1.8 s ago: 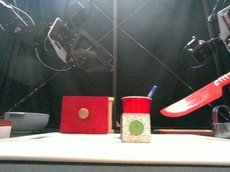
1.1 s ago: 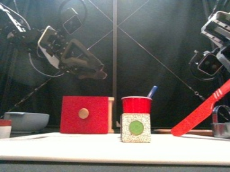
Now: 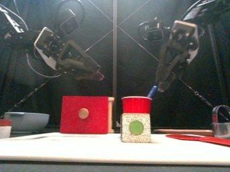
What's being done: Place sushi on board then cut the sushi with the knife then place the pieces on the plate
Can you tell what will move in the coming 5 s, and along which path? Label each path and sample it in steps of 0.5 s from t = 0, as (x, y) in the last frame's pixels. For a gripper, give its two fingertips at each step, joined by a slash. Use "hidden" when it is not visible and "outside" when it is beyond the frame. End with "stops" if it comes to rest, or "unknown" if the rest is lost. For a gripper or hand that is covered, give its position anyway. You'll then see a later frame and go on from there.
sushi piece with red center: hidden hidden hidden hidden hidden hidden hidden (164, 106) (180, 106) (182, 113) (174, 122)
robot's left gripper: (92, 81)/(85, 74) (89, 79)/(83, 71) (86, 82)/(80, 74) (84, 85)/(78, 77) (83, 86)/(77, 78) (83, 86)/(77, 78) (82, 88)/(76, 80) (81, 89)/(75, 81) (81, 89)/(75, 81) (80, 89)/(75, 82) (78, 91)/(72, 83)
robot's right gripper: (153, 83)/(155, 91) (133, 101)/(132, 105) (126, 105)/(126, 109) (125, 109)/(126, 114) (123, 112)/(125, 115) (126, 114)/(128, 116) (128, 117)/(129, 118) (138, 107)/(139, 107) (184, 103)/(186, 106) (168, 112)/(176, 114) (163, 121)/(172, 123)

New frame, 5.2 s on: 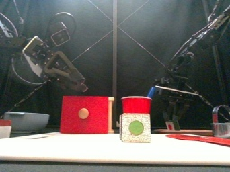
robot's left gripper: (77, 92)/(70, 85) (77, 92)/(71, 85) (82, 87)/(76, 80) (82, 88)/(76, 80) (82, 88)/(76, 80) (82, 88)/(77, 80) (82, 89)/(77, 81) stops
robot's right gripper: (159, 122)/(172, 124) (168, 118)/(182, 120) (169, 99)/(180, 106) (136, 93)/(147, 102) (138, 102)/(141, 107) (140, 116)/(138, 117) (132, 110)/(132, 113) (134, 117)/(134, 120) (133, 120)/(133, 122) (132, 120)/(132, 122) (140, 114)/(139, 116)

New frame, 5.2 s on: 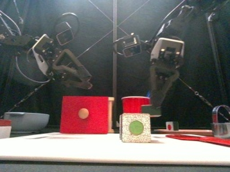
sushi piece with red center: (151, 111) (175, 109) (191, 112) (187, 123) (187, 125) (187, 126) (188, 126) (187, 123) (186, 120) (185, 119) (189, 123)
robot's left gripper: (81, 90)/(78, 82) (81, 90)/(78, 82) (82, 90)/(78, 82) (82, 90)/(78, 82) (80, 89)/(76, 81) (78, 90)/(74, 82) (76, 85)/(72, 77) (76, 85)/(72, 77) (77, 83)/(72, 75) (79, 81)/(75, 73) (79, 81)/(75, 73)
robot's right gripper: (154, 100)/(152, 104) (193, 96)/(193, 100) (182, 112)/(192, 116) (178, 123)/(191, 127) (177, 123)/(191, 127) (176, 125)/(190, 128) (172, 118)/(185, 120) (170, 111)/(182, 113) (179, 117)/(191, 119) (170, 114)/(182, 116) (170, 113)/(183, 116)

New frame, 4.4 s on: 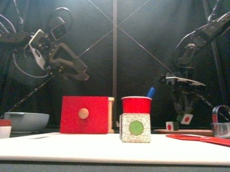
sushi piece with red center: (185, 118) (188, 122) (192, 125) (195, 128) stops
robot's left gripper: (79, 81)/(75, 73) (79, 81)/(75, 73) (80, 81)/(77, 73) (80, 81)/(77, 73) (87, 75)/(85, 66) (89, 79)/(87, 71) (89, 80)/(87, 71) (88, 82)/(88, 74) (85, 85)/(86, 77) (84, 86)/(85, 78) (83, 87)/(84, 79)
robot's right gripper: (172, 114)/(184, 117) (170, 113)/(183, 116) (169, 112)/(183, 116) (169, 112)/(185, 117) (170, 84)/(178, 96) (137, 82)/(142, 95) (121, 91)/(128, 100) (122, 104)/(128, 109) (117, 103)/(121, 109) (120, 105)/(124, 109) (121, 103)/(124, 107)

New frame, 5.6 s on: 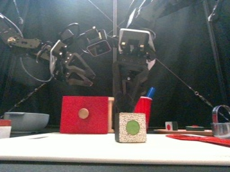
sushi piece with green center: (127, 127) hidden (145, 123) (155, 102) (174, 91) (192, 97) (190, 110) (190, 126) stops
sushi piece with green center: (132, 127) (135, 129) (142, 132) (145, 134) stops
robot's left gripper: (83, 87)/(85, 80) (83, 87)/(85, 80) (83, 87)/(85, 80) (83, 87)/(85, 80) (82, 88)/(84, 81) (81, 89)/(82, 83) (86, 80)/(86, 74) (86, 79)/(85, 74) (89, 75)/(89, 69) (92, 72)/(94, 65) (92, 73)/(94, 65)
robot's right gripper: (117, 106)/(121, 111) (120, 113)/(123, 115) (126, 115)/(128, 116) (139, 86)/(141, 90) (173, 82)/(179, 88) (183, 98)/(191, 103) (182, 111)/(193, 117) (176, 114)/(190, 120) (172, 93)/(179, 104) (159, 73)/(164, 91) (149, 87)/(142, 95)

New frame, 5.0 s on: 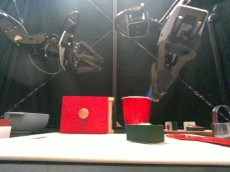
sushi piece with green center: (145, 134) (145, 134) (145, 134) (145, 134) (145, 134) (145, 134) (147, 128) (152, 111) (175, 117) (199, 124) (216, 129)
robot's left gripper: (92, 73)/(94, 65) (92, 73)/(95, 65) (92, 65)/(96, 56) (91, 60)/(95, 50) (89, 62)/(93, 53) (88, 64)/(92, 55) (87, 66)/(91, 56) (86, 67)/(90, 57) (85, 67)/(89, 58) (85, 67)/(89, 58) (83, 67)/(85, 57)
robot's right gripper: (152, 88)/(145, 96) (133, 89)/(127, 93) (142, 95)/(136, 105) (135, 86)/(129, 101) (150, 97)/(134, 107) (148, 112)/(125, 113) (150, 125)/(128, 123) (153, 104)/(138, 109) (184, 99)/(179, 106) (201, 112)/(203, 116) (197, 116)/(203, 119)

